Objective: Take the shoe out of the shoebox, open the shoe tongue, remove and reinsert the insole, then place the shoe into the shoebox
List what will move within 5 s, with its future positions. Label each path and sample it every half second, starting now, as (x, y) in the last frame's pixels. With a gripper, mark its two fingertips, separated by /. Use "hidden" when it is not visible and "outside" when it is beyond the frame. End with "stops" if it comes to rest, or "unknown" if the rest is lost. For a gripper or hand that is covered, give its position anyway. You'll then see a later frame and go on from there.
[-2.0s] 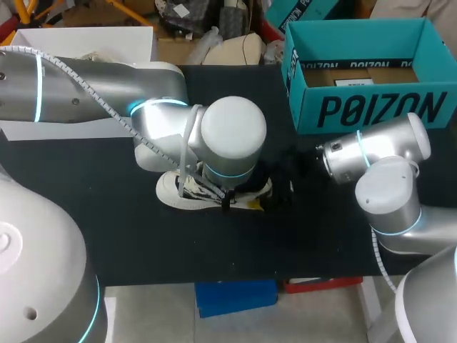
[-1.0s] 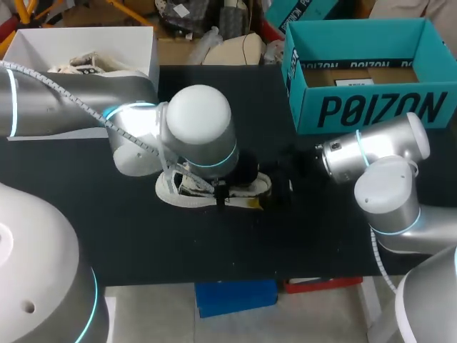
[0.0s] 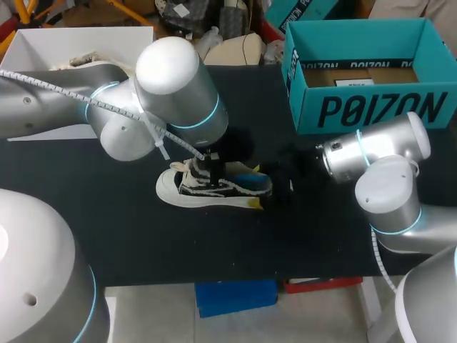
blue and white insole: (220, 183) (221, 183) (223, 182) (224, 182) (224, 182) (225, 182) (226, 180) (229, 179) (237, 172) (248, 152) (241, 133)
robot's left gripper: (236, 165)/(236, 166) (245, 168)/(245, 168) (251, 170)/(251, 171) (250, 166)/(248, 180) (253, 167)/(251, 181) (261, 165)/(259, 179) (267, 166)/(265, 177) (272, 170)/(272, 174) (276, 161)/(276, 165) (285, 123)/(286, 127) (272, 87)/(271, 89)

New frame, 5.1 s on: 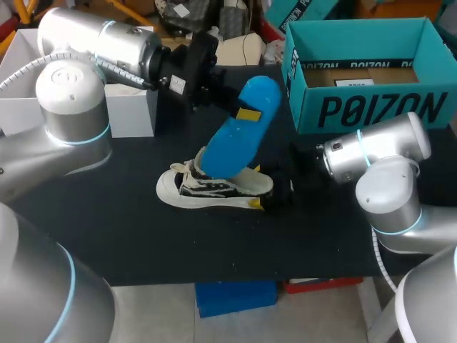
blue and white insole: (239, 129) (239, 126) (245, 124) (237, 116) (231, 113) stops
robot's left gripper: (268, 87)/(267, 89) (266, 81)/(265, 83) (256, 63)/(255, 65) (239, 45)/(238, 46) (236, 39)/(235, 39) stops
robot's right gripper: (250, 204)/(250, 181) (250, 204)/(250, 181) (250, 204)/(250, 181) (250, 204)/(250, 181) (250, 204)/(250, 181) (255, 206)/(256, 180) (266, 198)/(266, 170) (267, 195)/(266, 166) (260, 191)/(259, 163) (259, 194)/(258, 166) (253, 190)/(252, 161)

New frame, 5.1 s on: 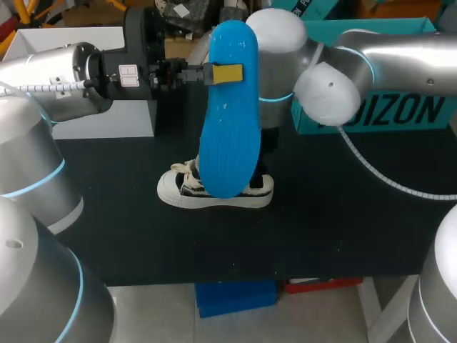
robot's right gripper: (254, 189)/(252, 160) (259, 188)/(258, 159) (263, 189)/(261, 161) (262, 189)/(260, 162) (265, 192)/(264, 164) (268, 177)/(268, 149) (249, 169)/(249, 142) (234, 177)/(235, 150) (227, 179)/(228, 162) (226, 172)/(226, 172) (227, 173)/(228, 173)

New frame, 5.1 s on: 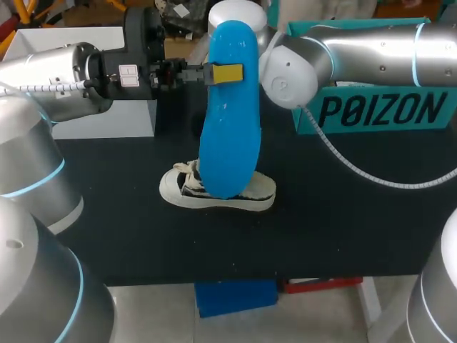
black and white canvas sneaker: (218, 185) (229, 162) (229, 153) (228, 156) (230, 159) (235, 162) stops
robot's right gripper: (229, 173)/(229, 173) (238, 148)/(239, 147) (241, 142)/(241, 141) (244, 150)/(245, 150) (242, 153)/(242, 153) (246, 160)/(246, 160) (237, 159)/(258, 159) (235, 153)/(266, 154) (239, 141)/(268, 149) (250, 133)/(271, 149) (261, 125)/(273, 145)

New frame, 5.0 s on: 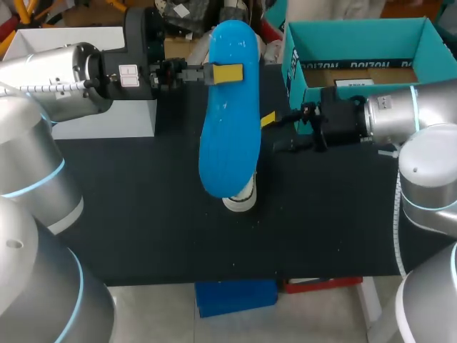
blue and white insole: (231, 112) (232, 111) (240, 119) (245, 107) (243, 133) (236, 148) (236, 147) (238, 141) (233, 165) (236, 165) (234, 156)
robot's left gripper: (236, 39)/(235, 40) (238, 42)/(237, 43) (246, 80)/(245, 83) (251, 84)/(250, 89) (250, 120)/(249, 126) (235, 162)/(233, 167) (235, 165)/(234, 169) (230, 169)/(229, 173) (225, 198)/(226, 201) (231, 197)/(231, 199) (231, 184)/(232, 186)

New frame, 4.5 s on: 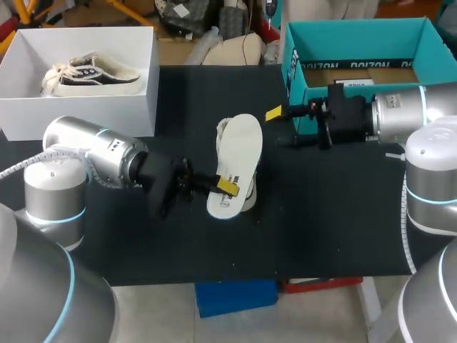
blue and white insole: (236, 165) (234, 156) stops
robot's left gripper: (231, 197)/(231, 199) (231, 184)/(232, 186) (232, 183)/(233, 185) (232, 182)/(232, 185) (232, 182)/(232, 185) (232, 182)/(233, 185) (232, 182)/(232, 185) (232, 182)/(232, 185) (220, 174)/(220, 186) (208, 140)/(197, 167) (228, 119)/(200, 140)
robot's right gripper: (266, 118)/(276, 140) (266, 118)/(276, 140) (266, 118)/(276, 140) (266, 118)/(276, 140) (265, 118)/(274, 139) (239, 134)/(245, 152) (233, 143)/(234, 146) stops

